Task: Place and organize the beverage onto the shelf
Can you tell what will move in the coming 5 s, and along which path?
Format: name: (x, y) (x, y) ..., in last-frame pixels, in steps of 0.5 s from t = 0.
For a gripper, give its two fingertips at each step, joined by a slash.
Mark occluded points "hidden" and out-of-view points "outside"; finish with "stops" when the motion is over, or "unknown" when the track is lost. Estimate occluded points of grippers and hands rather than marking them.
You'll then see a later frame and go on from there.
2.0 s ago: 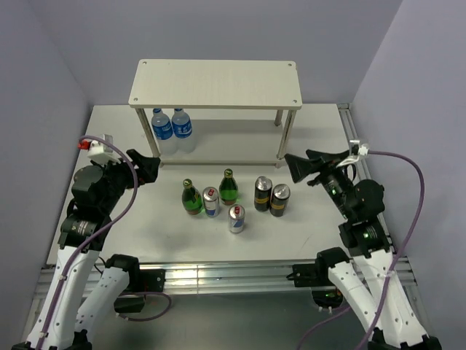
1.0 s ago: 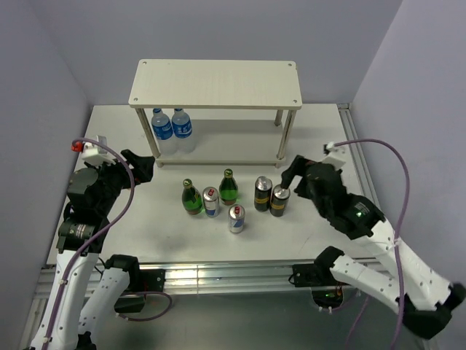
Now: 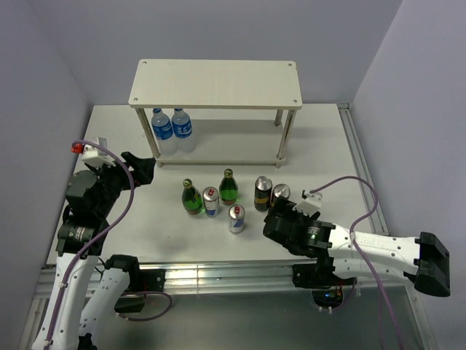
black can with yellow band: (280, 200) hidden hidden hidden hidden (291, 120) hidden hidden hidden (277, 62) (277, 62)
black can with yellow band: (263, 194) (260, 186) (256, 183) stops
robot's right gripper: (271, 209)/(294, 218) (269, 195)/(291, 205) (270, 195)/(291, 206) (273, 193)/(292, 203) (277, 191)/(292, 199) (271, 122)/(291, 130) (266, 75)/(287, 81) (272, 73)/(292, 77) (272, 65)/(291, 71) (261, 74)/(286, 81) (258, 81)/(286, 88)

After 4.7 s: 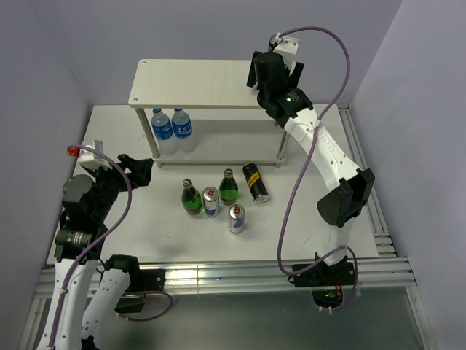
black can with yellow band: (256, 184) (256, 184) (256, 184) (256, 184) (256, 184) (255, 184) (256, 187) (262, 172) (235, 113) (216, 59) (226, 52)
robot's right gripper: (259, 75)/(285, 82) (250, 94)/(278, 100) (255, 178)/(281, 178) (247, 189)/(272, 188) (248, 188)/(271, 188) (244, 186)/(263, 185) (247, 191)/(262, 191) (249, 174)/(266, 174) (207, 112)/(225, 109) (205, 58)/(228, 54) (212, 55)/(234, 55)

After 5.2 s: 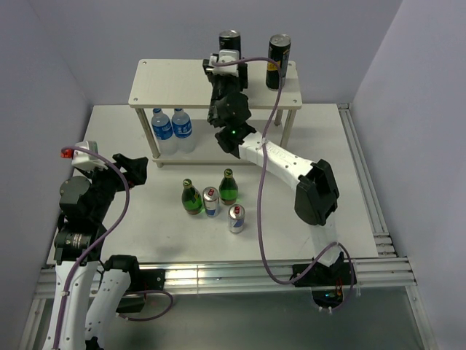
black can with yellow band: (230, 58) (247, 64) stops
robot's right gripper: (222, 55)/(243, 57) (239, 59)/(259, 64) (241, 61)/(261, 66) (234, 66)/(260, 71) (233, 67)/(260, 72) (228, 87)/(256, 91) (221, 120)/(250, 118) (232, 191)/(261, 187) (231, 245)/(255, 235) (230, 231)/(254, 226) (226, 222)/(249, 218)

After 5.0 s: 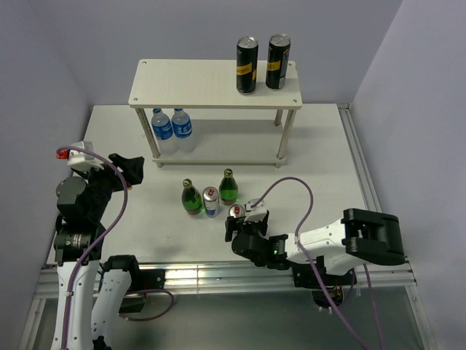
blue and silver Red Bull can: (236, 219) (238, 216) (220, 168) (203, 117) (191, 84) (184, 70) stops
robot's left gripper: (117, 163)/(141, 157) (118, 163)/(142, 158) (117, 163)/(142, 158) (117, 163)/(142, 158) (118, 164)/(142, 159) (118, 164)/(142, 159) (118, 164)/(142, 159) (118, 164)/(142, 159) (118, 164)/(142, 159) (115, 164)/(140, 158) (134, 167)/(156, 164)
robot's right gripper: (226, 222)/(249, 218) (230, 217)/(245, 215) (207, 178)/(226, 175) (182, 92)/(204, 89) (181, 82)/(200, 79) (174, 81)/(193, 78) (172, 80)/(191, 78) (169, 84)/(196, 80) (170, 86)/(198, 82) (173, 113)/(203, 107) (218, 161)/(249, 158)

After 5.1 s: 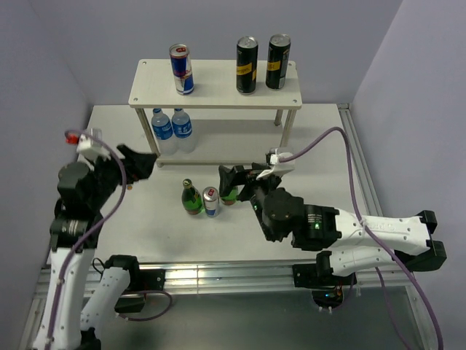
blue and silver Red Bull can: (211, 202) (211, 202) (211, 202) (211, 202) (210, 198) (209, 195) hidden hidden hidden (154, 69) (154, 69)
robot's left gripper: (133, 159)/(155, 154) (186, 177)/(214, 177) (190, 225)/(216, 225) (205, 213)/(230, 216) (202, 199)/(226, 200) (209, 197)/(223, 198) (198, 162)/(214, 162) (139, 79)/(157, 74) (149, 74)/(165, 71) (147, 77)/(173, 73) (142, 87)/(171, 83)
robot's right gripper: (220, 166)/(251, 163) (242, 190)/(271, 192) (258, 200)/(286, 203) (255, 201)/(283, 205) (257, 203)/(285, 206) (260, 203)/(287, 207) (259, 204)/(286, 208) (260, 205)/(287, 209) (263, 206)/(289, 211) stops

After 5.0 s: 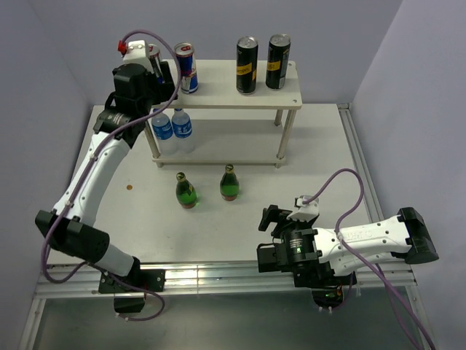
green glass bottle: (229, 183) (229, 183) (229, 183) (229, 183) (229, 178) (229, 178) (232, 175) (235, 176) (241, 166) (252, 140) (252, 137)
robot's left gripper: (142, 87)/(171, 83) (154, 146)/(183, 144) (182, 204)/(210, 204) (173, 201)/(198, 198) (180, 191)/(205, 189) (182, 192)/(206, 191) (185, 192)/(206, 191) (186, 192)/(203, 190) stops
robot's right gripper: (266, 208)/(292, 213) (250, 218)/(276, 216) (229, 203)/(253, 197) (223, 184)/(247, 181) (220, 180)/(243, 179) (219, 181)/(242, 180) (222, 177)/(241, 178) (226, 178)/(246, 179) (235, 168)/(255, 169) (245, 141)/(265, 145) (247, 138)/(265, 143)

